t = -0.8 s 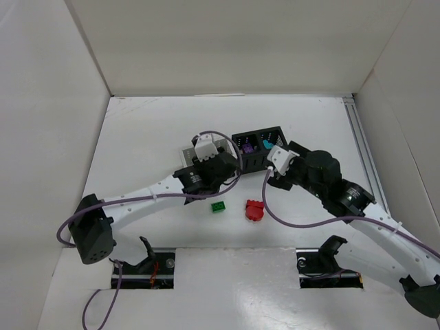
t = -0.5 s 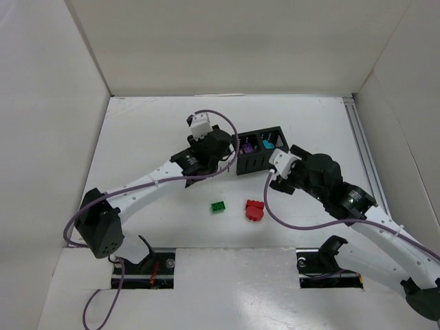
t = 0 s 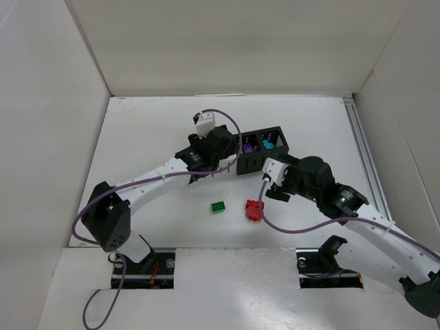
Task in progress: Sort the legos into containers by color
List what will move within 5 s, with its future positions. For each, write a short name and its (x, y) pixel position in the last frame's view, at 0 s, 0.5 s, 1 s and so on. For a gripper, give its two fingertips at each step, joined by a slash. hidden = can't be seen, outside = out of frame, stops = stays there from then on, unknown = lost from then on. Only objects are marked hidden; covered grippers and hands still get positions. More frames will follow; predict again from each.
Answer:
green lego brick: (218, 207) (218, 207) (218, 207) (218, 207) hidden hidden (216, 155) stops
robot's left gripper: (208, 149)/(226, 144) (189, 155)/(214, 147) (173, 183)/(197, 172) (172, 186)/(195, 174) (170, 186)/(193, 174) (170, 189)/(193, 177) (177, 189)/(200, 180) (191, 191)/(215, 187) (236, 211)/(260, 219) (245, 210)/(268, 217) (248, 209)/(262, 215)
robot's right gripper: (270, 185)/(279, 162) (242, 208)/(239, 185) (225, 214)/(219, 195) (221, 212)/(217, 199) (217, 202)/(215, 194) (219, 153)/(220, 144) (224, 159)/(227, 140) (257, 181)/(266, 157) (296, 183)/(318, 167) (300, 185)/(322, 170) (301, 188)/(322, 172)

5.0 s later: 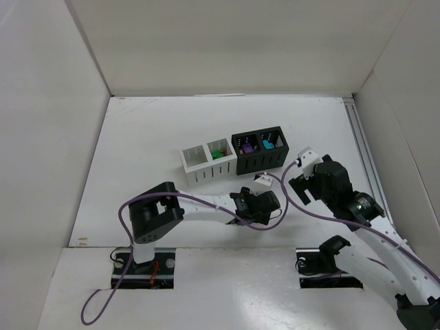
rounded red lego piece: hidden (244, 197) hidden hidden hidden hidden (195, 164) (195, 164) (195, 164) (195, 164) hidden
rectangular red lego brick: hidden (255, 205) (255, 205) (255, 205) (255, 205) (255, 205) hidden hidden (198, 155) (194, 158) (196, 159)
robot's left gripper: (249, 210)/(264, 215) (243, 194)/(256, 204) (202, 155)/(219, 155) (187, 151)/(203, 148) (185, 155)/(206, 151) (172, 154)/(198, 146) (166, 174)/(190, 163) (162, 178)/(184, 165) (158, 183)/(180, 168) stops
robot's right gripper: (302, 187)/(323, 172) (281, 199)/(294, 178) (279, 200)/(290, 177) (278, 200)/(289, 177) (270, 207)/(276, 184) (254, 217)/(254, 195) (252, 202)/(252, 196) (225, 169)/(226, 162) (198, 156)/(198, 150) (193, 162)/(195, 139) (261, 154)/(277, 131)

